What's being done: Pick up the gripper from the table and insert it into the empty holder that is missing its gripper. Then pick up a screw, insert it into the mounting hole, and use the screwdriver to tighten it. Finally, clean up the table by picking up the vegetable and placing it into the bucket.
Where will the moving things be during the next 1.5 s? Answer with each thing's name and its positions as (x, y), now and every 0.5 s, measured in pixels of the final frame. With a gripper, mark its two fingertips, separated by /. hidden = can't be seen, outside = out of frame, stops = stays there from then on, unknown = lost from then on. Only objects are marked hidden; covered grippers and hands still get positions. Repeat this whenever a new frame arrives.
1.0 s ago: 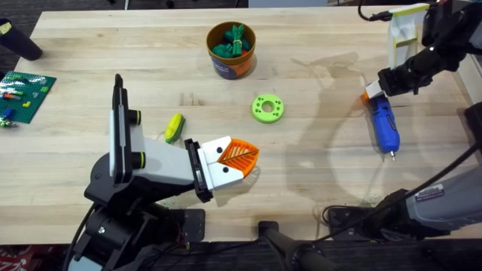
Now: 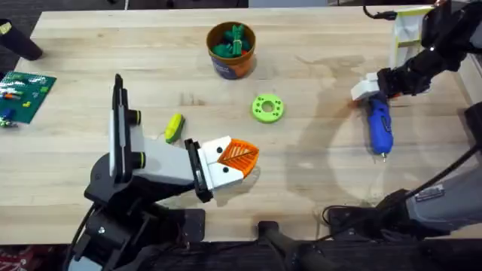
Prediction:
right gripper: (352, 104)/(394, 99) (352, 106)/(395, 105) (352, 106)/(393, 105) (362, 110)/(389, 109)

